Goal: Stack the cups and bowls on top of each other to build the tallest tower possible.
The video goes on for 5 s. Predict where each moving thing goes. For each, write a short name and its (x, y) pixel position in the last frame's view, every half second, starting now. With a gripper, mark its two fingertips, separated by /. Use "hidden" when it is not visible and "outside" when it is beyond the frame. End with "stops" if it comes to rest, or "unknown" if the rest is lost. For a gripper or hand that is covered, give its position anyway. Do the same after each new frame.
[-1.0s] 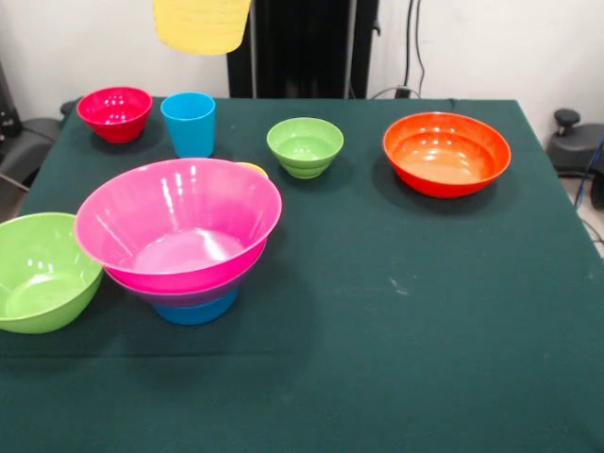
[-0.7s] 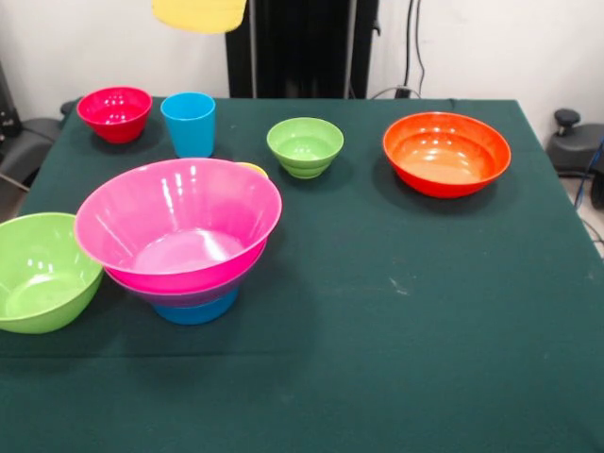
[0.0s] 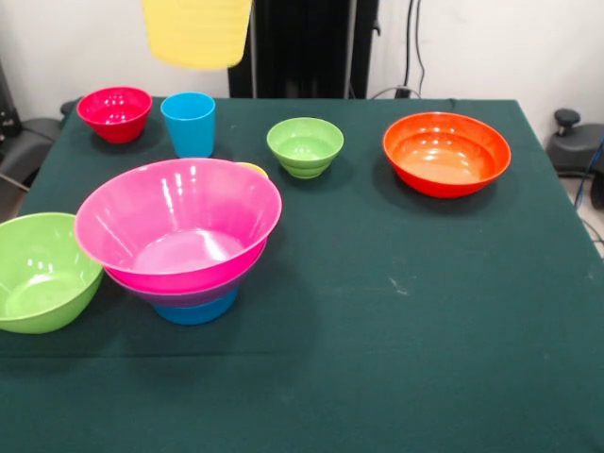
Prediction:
yellow plastic cup: (196, 21) (183, 84) (190, 141) (190, 176) (180, 188) (184, 192) (194, 192) (199, 194) (184, 205) (166, 200) (177, 200)
gripper: outside (213, 78)/(213, 78) (218, 146)/(218, 146) (217, 190)/(217, 190) (208, 202)/(208, 202) (210, 209)/(210, 209) (222, 208)/(222, 208) (227, 210)/(227, 210) (210, 221)/(210, 221) (186, 210)/(186, 210) (195, 205)/(195, 205)

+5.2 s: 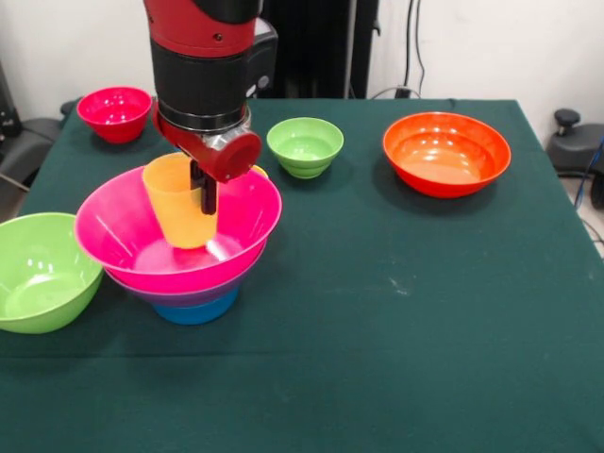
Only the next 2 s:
gripper: (203, 210)/(203, 210) (216, 218)/(216, 218) (208, 216)/(208, 216) (213, 232)/(186, 212) (209, 230)/(182, 210)

